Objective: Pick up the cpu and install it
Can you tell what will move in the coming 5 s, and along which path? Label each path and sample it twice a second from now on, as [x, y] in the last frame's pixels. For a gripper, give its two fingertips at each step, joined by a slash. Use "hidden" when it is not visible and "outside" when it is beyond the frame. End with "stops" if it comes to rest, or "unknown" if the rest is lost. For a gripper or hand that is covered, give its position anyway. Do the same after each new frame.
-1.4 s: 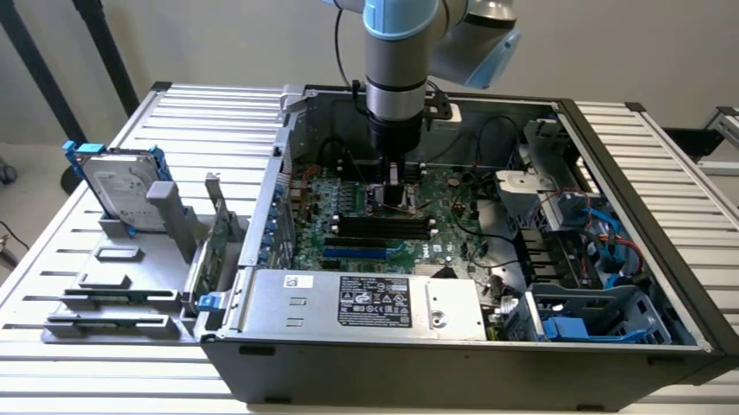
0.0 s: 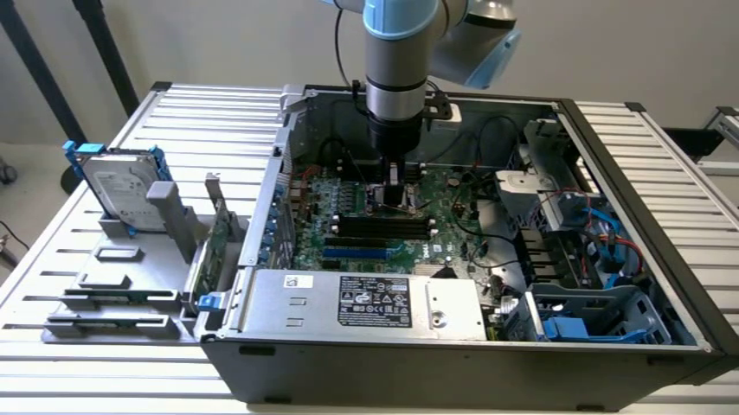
gripper: [391, 212]/[390, 193] [391, 213]/[390, 191] [391, 213]/[390, 190] [392, 209]/[391, 186] [392, 205]/[391, 183] [390, 201]/[389, 183] [380, 196]/[380, 187] [367, 192]/[367, 191] stops

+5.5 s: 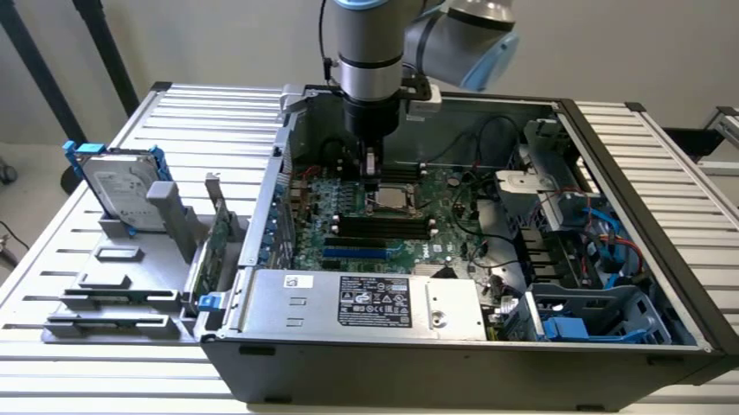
gripper: [371, 192]/[371, 191] [386, 190]/[386, 189] [400, 185]/[400, 185] [415, 179]/[415, 179] [431, 172]/[431, 172] [446, 170]/[446, 169] [459, 170]/[459, 170] [461, 175]/[461, 175] [460, 179]/[460, 179] [458, 183]/[458, 183] [455, 184]/[455, 184]

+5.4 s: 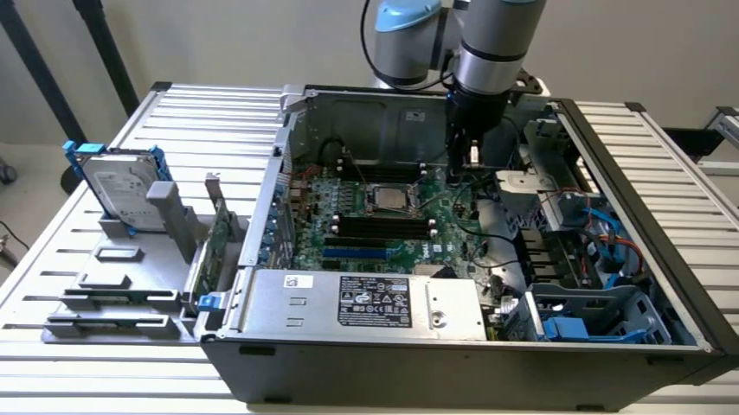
metal CPU retention plate: [431, 190] [430, 189] [424, 185] [415, 181] [406, 188] [397, 195] [391, 199] stops
gripper: [452, 184]/[452, 183] [451, 182]/[451, 181] [448, 181]/[448, 181] [437, 180]/[437, 180] [426, 180]/[426, 180] [414, 180]/[414, 180] [403, 180]/[403, 180] [392, 181]/[392, 181] [382, 184]/[382, 184] stops

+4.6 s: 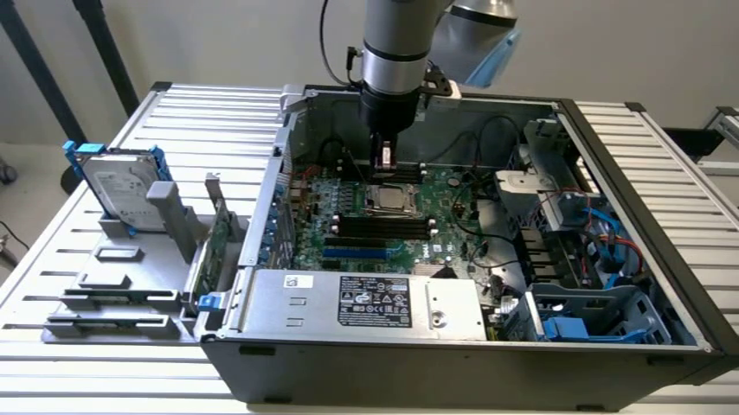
gripper: [377, 185]/[377, 185] [376, 185]/[376, 185] [368, 185]/[368, 184] [368, 187]/[368, 187] [368, 190]/[368, 190] [368, 194]/[368, 194] [368, 197]/[368, 197] [368, 199]/[368, 199] [368, 197]/[368, 197] [368, 191]/[368, 191] [365, 191]/[365, 191]

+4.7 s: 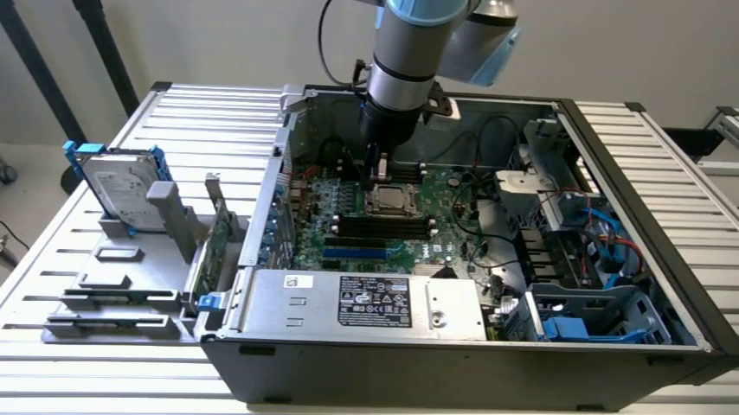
gripper: [367, 191]/[367, 191] [364, 192]/[364, 191] [364, 192]/[364, 191] [364, 192]/[364, 191] [362, 192]/[362, 191] [353, 191]/[353, 191] [347, 188]/[347, 187] [344, 183]/[344, 183] [344, 181]/[344, 181] stops

